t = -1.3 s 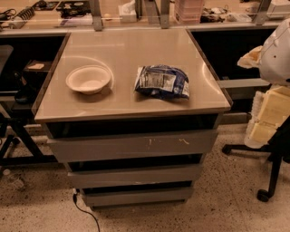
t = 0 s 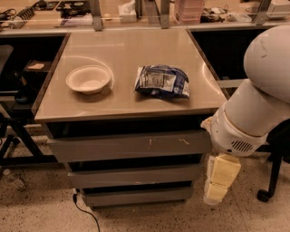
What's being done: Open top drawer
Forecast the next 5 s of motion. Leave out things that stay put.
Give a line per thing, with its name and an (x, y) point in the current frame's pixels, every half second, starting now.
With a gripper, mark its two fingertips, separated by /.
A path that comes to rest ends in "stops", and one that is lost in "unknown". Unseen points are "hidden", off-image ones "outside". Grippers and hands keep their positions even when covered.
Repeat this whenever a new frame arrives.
gripper with yellow fingers: (210, 201)/(202, 125) (202, 198)/(196, 129) (194, 196)/(191, 132) (186, 192)/(185, 134) (180, 186)/(181, 132) (177, 182)/(178, 130) (175, 179)/(176, 128) (174, 178)/(176, 128) (174, 179)/(175, 130) (174, 181)/(175, 133) (179, 191)/(176, 138)

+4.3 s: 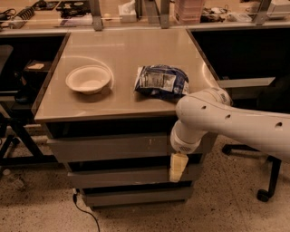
grey wooden drawer: (131, 123) (132, 126) (132, 133) (132, 136) (132, 139) (132, 141) (132, 141) (132, 143) (133, 148) (133, 152) (133, 152)
gripper with yellow fingers: (174, 180)/(175, 131) (177, 187)/(176, 136) (183, 198)/(177, 142) (185, 201)/(178, 142) (186, 203)/(178, 142) (186, 204)/(177, 143) (182, 202)/(175, 146) (185, 209)/(178, 153) (193, 220)/(184, 160) (201, 230)/(190, 166) (208, 230)/(194, 169)

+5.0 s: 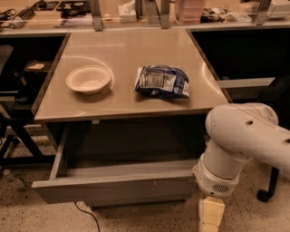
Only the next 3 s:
grey wooden drawer: (133, 152) (133, 152) (133, 152) (133, 154) (133, 158) (133, 162) (134, 166)
gripper with yellow fingers: (208, 230)/(194, 169) (199, 225)/(190, 159) (193, 225)/(185, 160) (190, 228)/(182, 167) (194, 230)/(185, 174) (199, 230)/(188, 180) (208, 230)/(191, 183)

